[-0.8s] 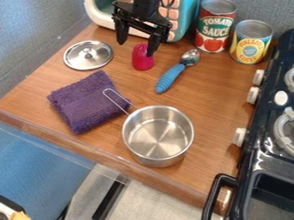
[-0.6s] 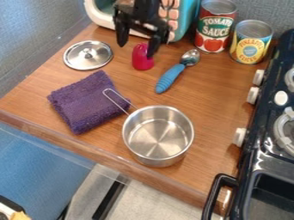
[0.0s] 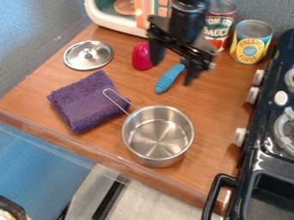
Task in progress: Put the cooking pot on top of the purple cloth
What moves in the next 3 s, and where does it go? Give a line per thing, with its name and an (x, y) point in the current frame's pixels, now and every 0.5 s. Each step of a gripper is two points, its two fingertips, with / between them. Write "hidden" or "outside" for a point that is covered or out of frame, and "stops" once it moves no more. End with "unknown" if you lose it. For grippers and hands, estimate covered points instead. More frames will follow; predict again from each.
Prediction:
small steel pot with wire handle: (158, 135) (158, 135) (158, 134) (158, 134) (138, 116) (111, 98) (87, 96)
black robot gripper: (155, 65)/(187, 85) (177, 118)/(207, 145) (176, 134)/(196, 153) (175, 150)/(185, 161) (159, 132)/(167, 140) (135, 110)/(141, 117) (107, 107)/(114, 114)

